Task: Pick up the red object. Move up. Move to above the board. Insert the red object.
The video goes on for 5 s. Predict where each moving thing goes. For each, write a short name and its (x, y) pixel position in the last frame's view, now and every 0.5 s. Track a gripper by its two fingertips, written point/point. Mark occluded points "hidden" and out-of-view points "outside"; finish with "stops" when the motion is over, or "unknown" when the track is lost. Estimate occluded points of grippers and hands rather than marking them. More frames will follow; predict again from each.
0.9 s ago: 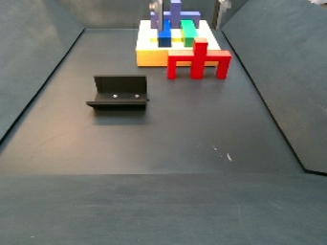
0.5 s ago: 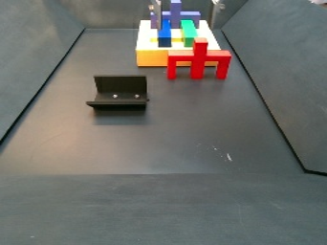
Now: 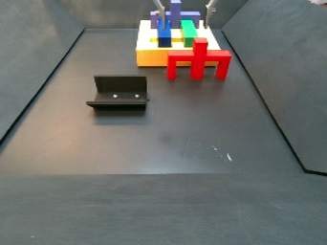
red three-legged block: (199, 59) (199, 59) (199, 59) (199, 59) (199, 59) (199, 59) (199, 59) (201, 58) (203, 56) (204, 55) (207, 43)
gripper: (163, 27)/(202, 26) (174, 32)/(210, 30) (178, 38)/(213, 37) (182, 47)/(215, 45) (186, 50)/(218, 47) (186, 50)/(218, 47) (185, 49)/(218, 46) (194, 47)/(209, 46) (195, 46)/(210, 45) (195, 45)/(210, 44) (198, 38)/(213, 37)

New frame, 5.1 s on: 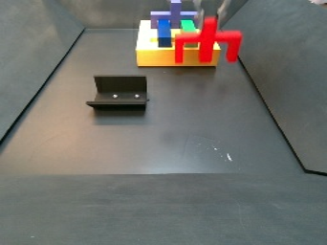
red three-legged block: (208, 40) (217, 0) hidden hidden hidden (185, 3) (180, 10) (176, 17) (179, 21) (178, 23) (178, 25)
gripper: (199, 31)/(215, 30) outside outside outside outside outside outside (168, 6)/(182, 5) (171, 10)/(185, 9) (170, 10)/(184, 9) (170, 13)/(183, 12)

